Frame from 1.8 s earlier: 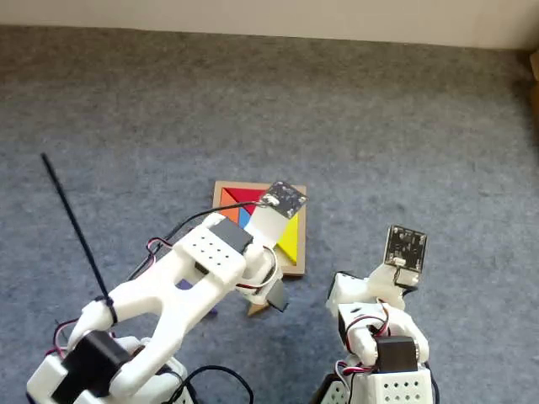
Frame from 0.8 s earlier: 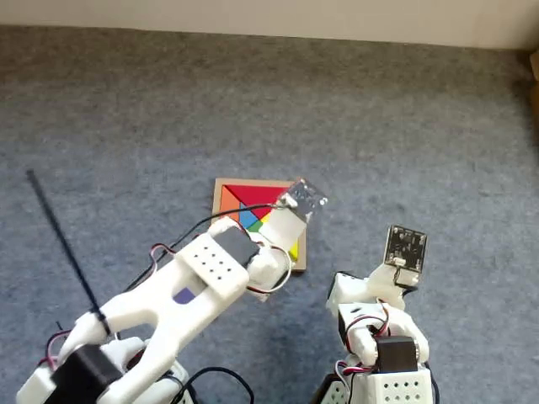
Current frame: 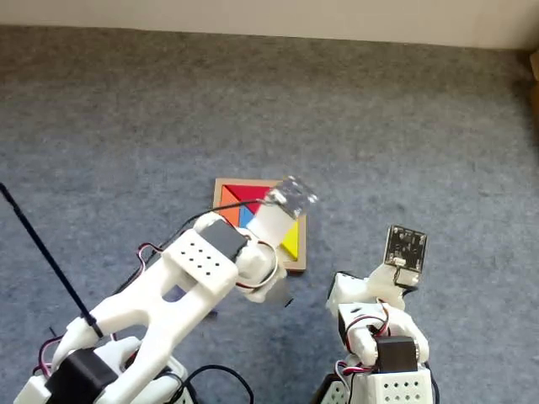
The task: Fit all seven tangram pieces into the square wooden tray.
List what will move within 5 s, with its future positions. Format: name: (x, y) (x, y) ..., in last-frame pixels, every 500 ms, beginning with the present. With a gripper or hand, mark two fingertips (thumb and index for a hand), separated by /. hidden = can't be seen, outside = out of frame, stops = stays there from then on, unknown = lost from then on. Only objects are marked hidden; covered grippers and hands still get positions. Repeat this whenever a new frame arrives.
left gripper: (251, 274)/(286, 301) (254, 270)/(271, 305) (262, 266)/(281, 299) (266, 265)/(281, 291) (267, 267)/(280, 291) (268, 268)/(279, 291) (269, 270)/(277, 287) (276, 264)/(284, 276) (271, 248)/(282, 255) (267, 246)/(280, 248) (263, 244)/(292, 238)

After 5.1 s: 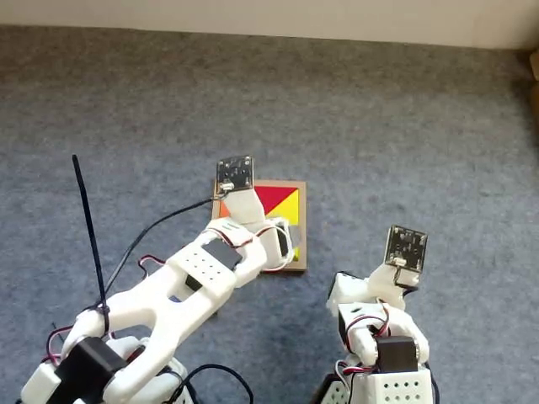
left gripper: (263, 244)/(295, 236) (249, 231)/(270, 223) (237, 215)/(259, 204) (264, 237)/(298, 230) (257, 232)/(285, 221) (250, 225)/(277, 213) (257, 238)/(288, 229) (265, 250)/(299, 245) (269, 251)/(305, 246) (237, 250)/(270, 242) (186, 264)/(218, 255)

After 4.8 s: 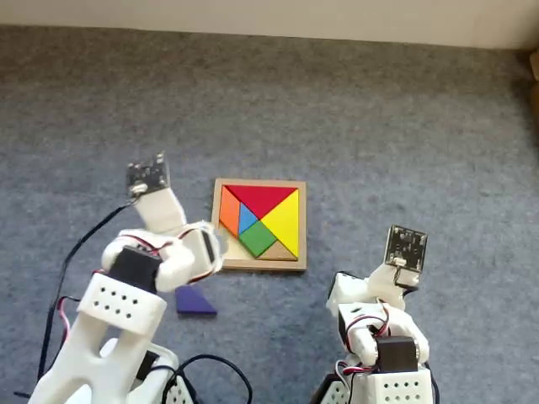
purple triangle piece: (193, 301) (193, 301) (193, 301) (198, 302) (201, 314) (200, 332) (200, 332) (196, 334) (189, 339) (181, 345) (179, 346)
left gripper: (193, 254)/(224, 243) (175, 279)/(209, 272) (161, 298)/(197, 293) (174, 297)/(203, 290) (183, 298)/(204, 291) (182, 298)/(197, 294) (190, 314)/(204, 315) (197, 325)/(211, 330) (180, 301)/(194, 303) (163, 277)/(177, 276) (167, 296)/(181, 295)

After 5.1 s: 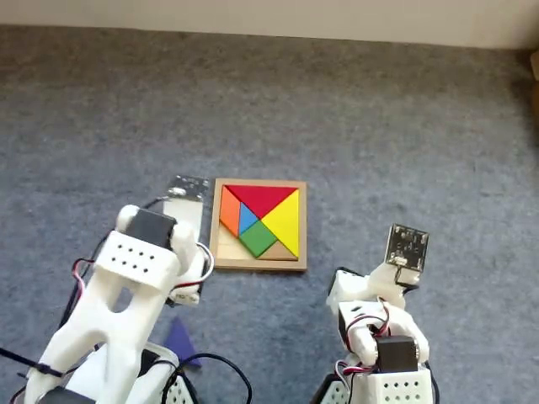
purple triangle piece: (179, 346) (179, 346) (179, 346) (179, 346) hidden hidden (212, 317) (261, 296) (274, 291) stops
left gripper: (170, 302)/(184, 301) (163, 284)/(177, 284) (160, 280)/(172, 275) (154, 276)/(165, 269) (143, 275)/(153, 268) (131, 274)/(141, 266) stops
human hand: outside outside outside outside outside (163, 345)/(176, 320) (175, 305)/(194, 320) outside outside outside outside

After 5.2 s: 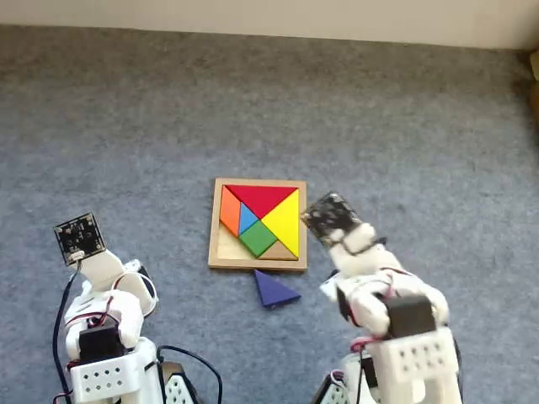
purple triangle piece: (274, 291) (274, 291) hidden hidden hidden hidden hidden (224, 296) (224, 296) (233, 299) (254, 307)
right gripper: (332, 280)/(343, 271) (284, 296)/(301, 278) (270, 304)/(290, 281) (270, 307)/(291, 284) (267, 303)/(287, 280) (266, 298)/(284, 278) (253, 296)/(272, 276) (240, 294)/(259, 274) (235, 295)/(253, 276) (240, 294)/(258, 277) (260, 290)/(279, 274)

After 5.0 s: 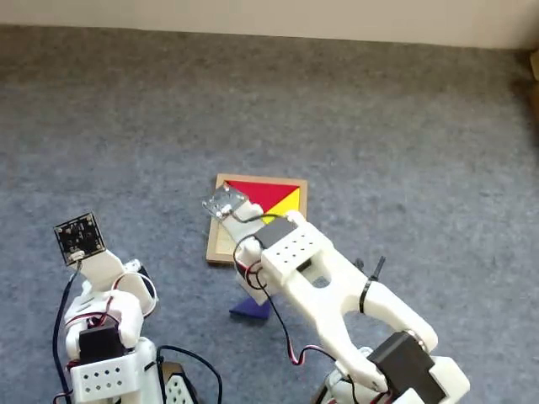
purple triangle piece: (254, 307) (254, 307) (254, 307) hidden hidden (264, 299) hidden hidden hidden hidden hidden
right gripper: (260, 290)/(279, 274) (252, 296)/(269, 273) (248, 308)/(263, 283) (253, 307)/(267, 285) (257, 300)/(275, 283) (257, 301)/(277, 284) (257, 307)/(275, 284) (258, 310)/(275, 286) (259, 314)/(277, 290) (259, 310)/(276, 289) (262, 305)/(278, 287)

